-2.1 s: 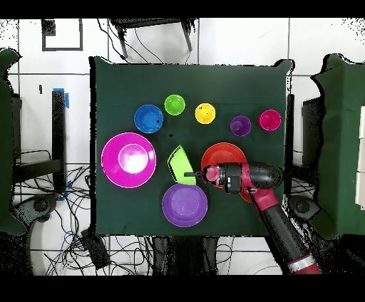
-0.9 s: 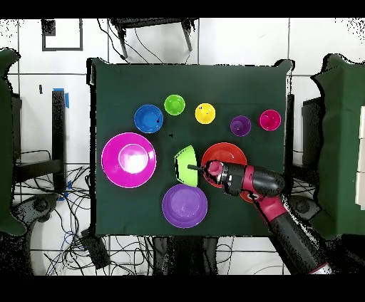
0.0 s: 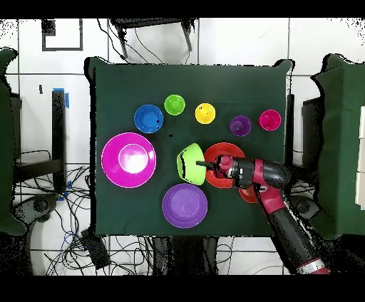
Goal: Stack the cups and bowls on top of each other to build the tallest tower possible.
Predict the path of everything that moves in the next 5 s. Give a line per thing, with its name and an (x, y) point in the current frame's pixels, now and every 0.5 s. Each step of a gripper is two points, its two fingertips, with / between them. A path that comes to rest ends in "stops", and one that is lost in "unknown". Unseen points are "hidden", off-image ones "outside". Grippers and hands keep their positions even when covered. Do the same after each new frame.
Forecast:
light green bowl: (191, 164) (196, 164) (202, 168) (205, 166) (209, 162) stops
red cup: (254, 189) (257, 189) (264, 187) (268, 183) (256, 190) stops
robot gripper: (196, 163)/(198, 165) (202, 162)/(204, 164) (209, 155)/(210, 159) (212, 149)/(214, 154) (218, 148)/(219, 152) (221, 147)/(221, 152) (221, 148)/(221, 154) (224, 152)/(225, 159) (230, 155)/(230, 161) (233, 152)/(234, 159) (232, 148)/(234, 153)

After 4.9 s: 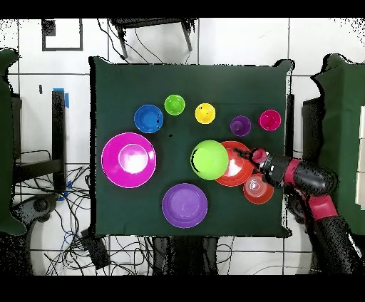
robot gripper: (234, 149)/(236, 154) (222, 144)/(225, 148) (212, 138)/(216, 142) (198, 133)/(202, 137) (186, 132)/(191, 136) (184, 137)/(188, 142) (184, 146)/(189, 151) (185, 153)/(190, 157) (186, 155)/(191, 160) (186, 157)/(191, 161) (190, 157)/(195, 162)

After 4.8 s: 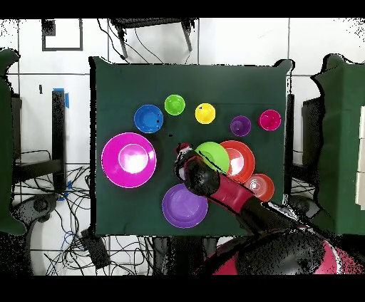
light green bowl: (211, 161) (214, 161) (225, 160) (235, 160) (244, 160) (245, 163) (244, 165) stops
large red bowl: (232, 163) (235, 162) (244, 159) (252, 156) (255, 155) stops
robot gripper: (189, 157)/(193, 162) (193, 157)/(197, 162) (203, 157)/(207, 162) (213, 157)/(218, 162) (222, 157)/(226, 162) (224, 159)/(228, 164) (223, 159)/(227, 163) (222, 157)/(227, 161) (221, 157)/(225, 161) (213, 168)/(217, 172) (213, 176)/(217, 181)

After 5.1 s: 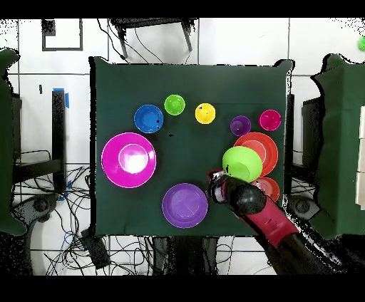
robot gripper: (213, 178)/(218, 182) (206, 184)/(210, 189) (203, 188)/(207, 193) (204, 188)/(208, 193) (208, 189)/(213, 194) (213, 190)/(218, 195) (221, 191)/(226, 195) (223, 189)/(228, 194) (225, 187)/(230, 192) (228, 184)/(233, 188) (230, 181)/(235, 185)

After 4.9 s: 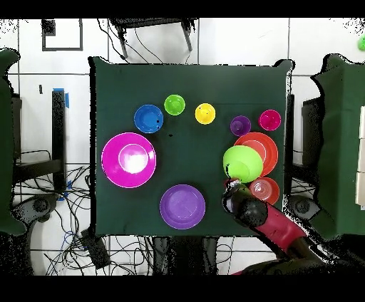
light green bowl: (243, 164) (243, 161) (244, 158) (244, 156) stops
robot gripper: (230, 182)/(234, 186) (231, 179)/(235, 183) (231, 176)/(236, 180) (233, 173)/(237, 177) (233, 172)/(238, 176) (232, 171)/(237, 175) (229, 172)/(233, 176) (222, 173)/(226, 177) (215, 170)/(220, 174) (212, 163)/(217, 167) (216, 158)/(220, 162)

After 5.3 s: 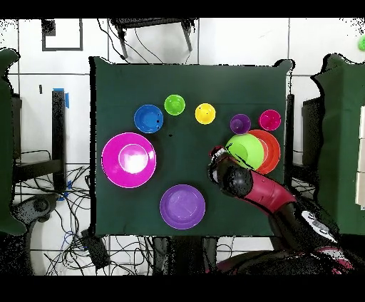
robot gripper: (219, 156)/(224, 160) (222, 156)/(227, 160) (224, 157)/(229, 161) (226, 157)/(230, 161) (227, 156)/(232, 160) (227, 155)/(232, 159) (226, 153)/(231, 157) (224, 154)/(228, 158) (221, 157)/(226, 161) (220, 161)/(224, 165) (220, 163)/(224, 167)

